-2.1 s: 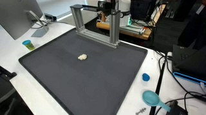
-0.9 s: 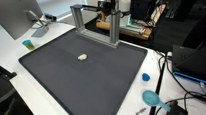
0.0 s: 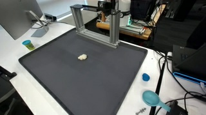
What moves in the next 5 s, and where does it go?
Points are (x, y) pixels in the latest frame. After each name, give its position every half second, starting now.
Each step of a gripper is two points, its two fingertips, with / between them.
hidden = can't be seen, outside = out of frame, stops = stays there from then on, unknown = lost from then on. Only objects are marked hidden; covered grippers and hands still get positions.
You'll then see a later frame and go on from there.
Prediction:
gripper: outside outside outside outside outside (97, 0)/(107, 2) (95, 4)/(105, 5) (96, 4)/(105, 5) (97, 2)/(107, 3) (98, 3)/(109, 4) (99, 4)/(105, 5)

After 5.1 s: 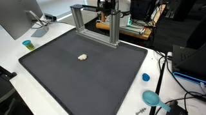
gripper: (99, 4)/(105, 5) (99, 4)/(105, 5) (99, 4)/(106, 5) (99, 4)/(106, 5) (99, 4)/(106, 5) (99, 6)/(105, 7) (99, 5)/(108, 7) (100, 6)/(110, 7) (101, 6)/(110, 7) stops

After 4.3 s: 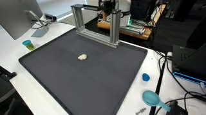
wooden roller with black grip block: (105, 16) (105, 16) (105, 16) (105, 16) (104, 17) (104, 17) (104, 17) (103, 17) (99, 17) (94, 18) (82, 25)
gripper: (101, 5)/(110, 6) (101, 5)/(112, 6) (101, 5)/(110, 6) (101, 5)/(111, 6) (100, 6)/(107, 7) (100, 6)/(105, 7) (100, 6)/(109, 6) (100, 6)/(105, 6) (100, 6)/(105, 6) (91, 5)/(96, 6) (80, 12)/(85, 13)

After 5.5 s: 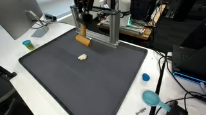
wooden roller with black grip block: (84, 31) (82, 41) (80, 45) (80, 46) (81, 48) (81, 49) (79, 51) (78, 51) (81, 49) (85, 46) (84, 44)
gripper: (81, 17)/(86, 19) (79, 28)/(83, 31) (74, 34)/(78, 37) (76, 35)/(80, 38) (77, 37)/(81, 40) (77, 38)/(80, 41) (76, 40)/(78, 43) (76, 40)/(79, 43) (77, 39)/(82, 42) (80, 37)/(84, 40) (79, 35)/(83, 38)

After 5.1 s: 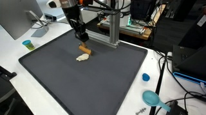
wooden roller with black grip block: (84, 44) (82, 48) (81, 51) (76, 51) (71, 44) (74, 43) (78, 41) (79, 42) (79, 45) (79, 48) (79, 48)
gripper: (78, 34)/(83, 37) (77, 37)/(80, 40) (76, 40)/(79, 43) (72, 42)/(74, 45) (66, 30)/(71, 32) (70, 31)/(77, 32) (72, 32)/(80, 32) (75, 35)/(82, 33) (72, 40)/(80, 38) (73, 43)/(80, 41) (72, 42)/(79, 40)

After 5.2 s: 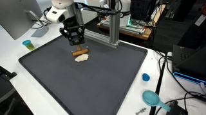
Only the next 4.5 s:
wooden roller with black grip block: (79, 47) (79, 46) (81, 48) (82, 49) (82, 51) (82, 52) (84, 53) (81, 42) (80, 31) (85, 29)
gripper: (73, 41)/(80, 40) (73, 39)/(80, 38) (76, 41)/(83, 40) (76, 43)/(83, 41) (76, 45)/(83, 43) (76, 46)/(83, 43) (79, 50)/(87, 48) (75, 33)/(83, 32) (73, 16)/(80, 16) (81, 23)/(87, 23)

